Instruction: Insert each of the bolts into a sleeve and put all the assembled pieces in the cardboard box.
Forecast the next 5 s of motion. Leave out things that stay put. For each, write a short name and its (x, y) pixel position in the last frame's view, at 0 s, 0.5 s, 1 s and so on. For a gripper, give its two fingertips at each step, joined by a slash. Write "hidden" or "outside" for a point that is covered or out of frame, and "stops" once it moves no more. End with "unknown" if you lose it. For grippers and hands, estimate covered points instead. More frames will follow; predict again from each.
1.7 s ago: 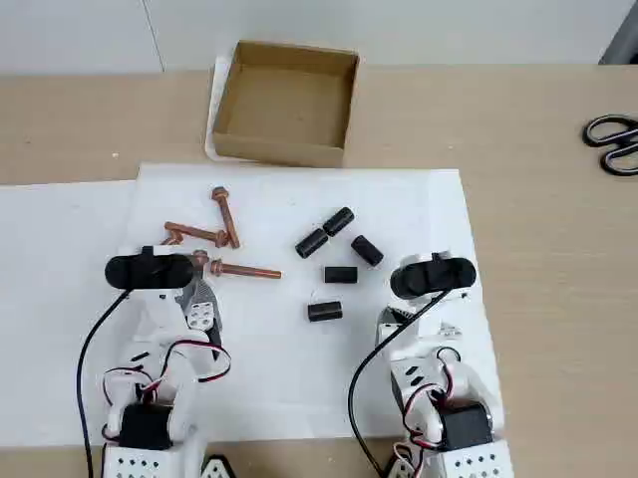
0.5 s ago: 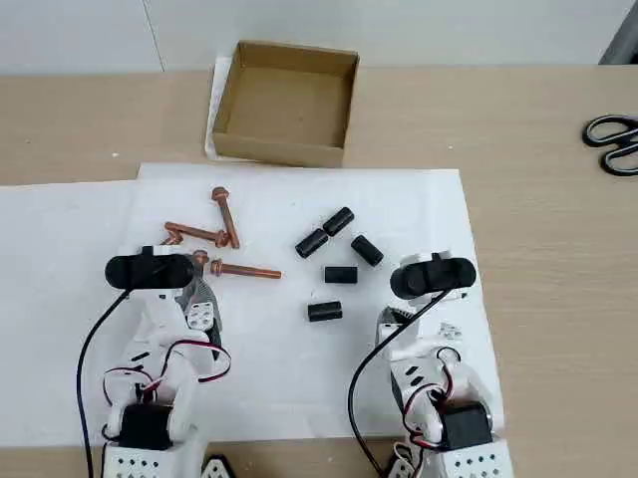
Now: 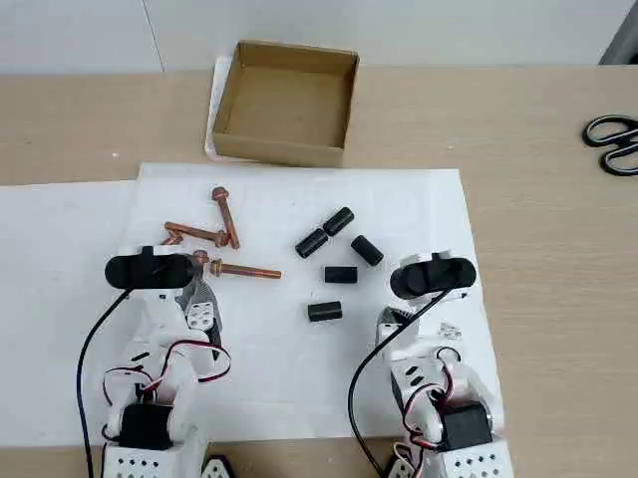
black sleeve: (367, 250) (367, 250) (367, 250) (367, 250) (367, 250) (367, 250) (367, 250) (367, 250) (367, 250) (367, 250) (356, 261)
left gripper: (189, 262)/(197, 264) (197, 263)/(205, 265) (204, 264)/(212, 266) (197, 255)/(206, 257) (190, 246)/(199, 247) (182, 237)/(192, 238) (165, 240)/(175, 240) (154, 241)/(164, 241) (154, 242)/(164, 242) (157, 248)/(166, 248) (156, 247)/(166, 247)
right gripper: (395, 285)/(404, 282) (388, 285)/(397, 282) (382, 286)/(391, 283) (404, 275)/(413, 274) (426, 265)/(435, 265) (448, 254)/(458, 256) (422, 262)/(432, 259) (395, 260)/(407, 252) (372, 248)/(388, 232) (365, 251)/(386, 229) (350, 255)/(374, 230)

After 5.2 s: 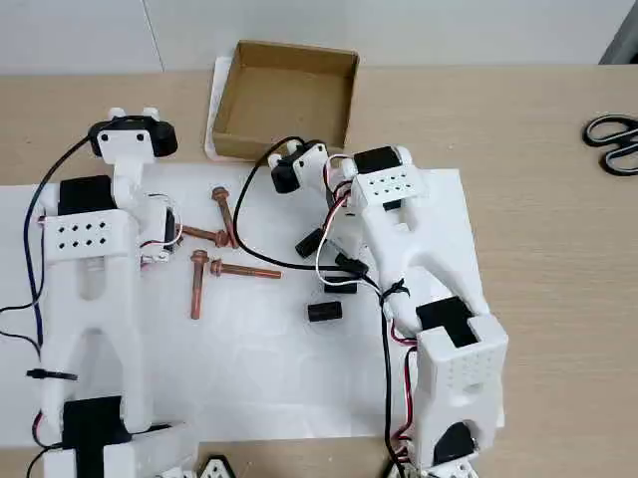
black sleeve: (352, 265) (345, 272) (345, 272) (346, 272) (349, 271) (355, 269) (361, 268) (366, 267) (371, 251) (412, 248) (444, 264)
left gripper: (155, 247)/(165, 247) (155, 246)/(165, 246) (155, 246)/(165, 246) (155, 246)/(165, 246) (156, 246)/(166, 246) (156, 248)/(166, 248) (157, 249)/(167, 249) (158, 250)/(168, 250) (160, 254)/(170, 254) (171, 235)/(184, 235) (193, 217)/(215, 215)
right gripper: (344, 256)/(370, 231) (338, 259)/(368, 232) (330, 273)/(359, 245) (332, 276)/(360, 251) (338, 275)/(362, 254) (345, 271)/(364, 257) (351, 270)/(369, 257) (356, 268)/(375, 256) (360, 253)/(380, 242) (401, 249)/(422, 239) (433, 263)/(454, 253)

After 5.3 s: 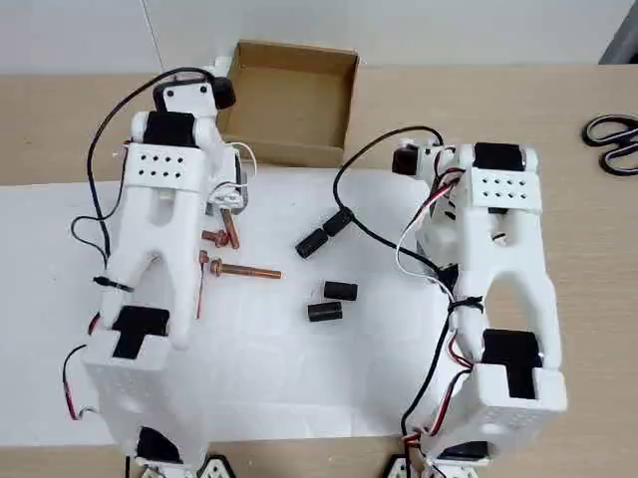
black sleeve: (450, 275) (451, 275) (452, 275) (452, 275) (452, 275) (452, 275) (460, 258) (465, 273) (438, 306) hidden hidden
copper bolt: (227, 217) (227, 217) (227, 217) (227, 217) (227, 217) (229, 217) (240, 171) hidden (219, 227) (228, 236) (238, 249)
left gripper: (207, 212)/(237, 209) (212, 213)/(243, 207) (209, 212)/(240, 206) (205, 212)/(236, 205) (207, 212)/(235, 205) (217, 207)/(233, 204) (230, 158)/(243, 155) (230, 147)/(245, 143) (212, 181)/(230, 173) (208, 213)/(229, 204) (216, 231)/(239, 222)
right gripper: (439, 274)/(460, 264) (440, 274)/(461, 264) (441, 274)/(462, 264) (441, 274)/(462, 264) (441, 274)/(462, 264) (441, 274)/(462, 264) (449, 258)/(472, 253) (454, 276)/(478, 272) (425, 310)/(450, 302) (376, 319)/(399, 306) (337, 313)/(358, 298)

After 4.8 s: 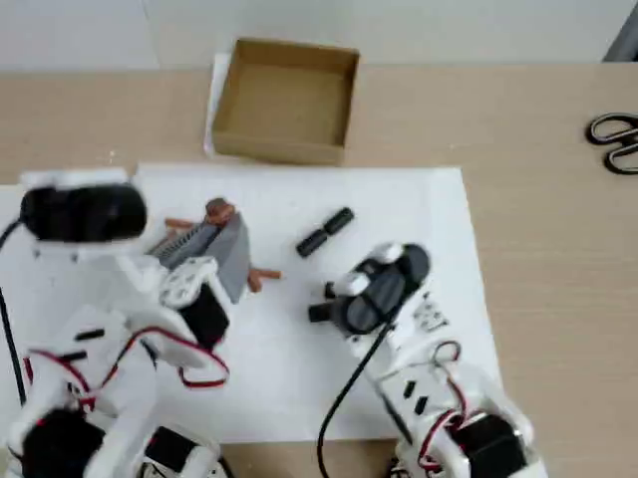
black sleeve: hidden (336, 311) (330, 308) (317, 331) (316, 331) (321, 332) (320, 332) (314, 330) (313, 329) (317, 331) (325, 326)
copper bolt: (236, 245) (240, 256) (249, 260) (287, 283) (293, 288) (307, 301) (314, 318) (313, 326) (314, 326) (315, 327) (323, 322)
left gripper: (215, 223)/(238, 214) (216, 243)/(241, 233) (222, 248)/(248, 237) (261, 265)/(287, 258) (270, 270)/(296, 264) (287, 282)/(311, 281) (296, 301)/(318, 308) (295, 308)/(320, 322) (295, 302)/(321, 329) (292, 291)/(317, 331) (243, 259)/(260, 277)
right gripper: (346, 313)/(367, 298) (324, 314)/(345, 299) (317, 314)/(339, 298) (302, 330)/(326, 315) (301, 332)/(325, 315) (307, 337)/(330, 319) (307, 338)/(330, 321) (302, 337)/(325, 319) (302, 337)/(325, 319) (304, 337)/(327, 319) (310, 328)/(334, 314)

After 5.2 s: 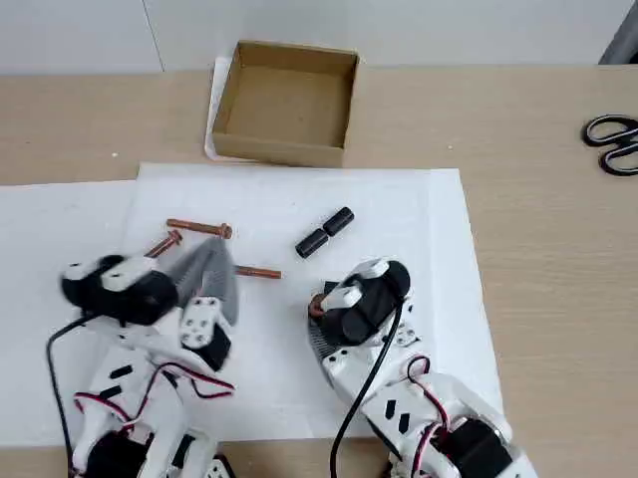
black sleeve: (330, 322) (377, 277) (350, 188) (329, 133) hidden hidden hidden hidden hidden hidden hidden
copper bolt: (328, 318) (377, 273) (350, 184) (327, 105) (325, 68) hidden hidden hidden hidden hidden hidden
left gripper: (211, 240)/(223, 241) (137, 251)/(146, 250) (125, 265)/(135, 266) stops
right gripper: (313, 323)/(338, 310) (362, 280)/(389, 273) (337, 195)/(361, 189) (316, 116)/(338, 111) (314, 84)/(337, 81) (313, 96)/(339, 92) (311, 107)/(341, 103) (310, 123)/(341, 123) (309, 142)/(341, 149) (311, 164)/(343, 179) (315, 183)/(345, 203)

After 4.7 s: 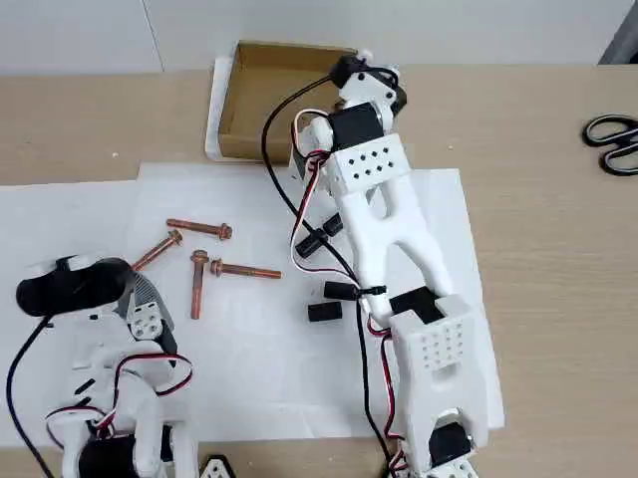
black sleeve: (338, 221) (338, 221) (338, 221) (338, 220) (337, 218) (322, 216) (348, 190) (348, 214) (373, 251) (420, 293) (456, 322)
left gripper: (129, 272)/(139, 275) (126, 266)/(136, 268) (126, 264)/(136, 265) (127, 264)/(137, 265) (127, 264)/(137, 265) (127, 264)/(137, 265) (121, 260)/(131, 260) (123, 266)/(134, 267) (117, 223)/(129, 222) (153, 196)/(164, 191) (173, 210)/(184, 206)
right gripper: (315, 173)/(346, 193) (314, 189)/(345, 210) (317, 203)/(347, 224) (325, 209)/(352, 227) (329, 210)/(348, 224) (313, 209)/(333, 221) (337, 184)/(359, 192) (338, 207)/(359, 213) (363, 243)/(385, 250) (411, 284)/(432, 293) (447, 312)/(468, 324)

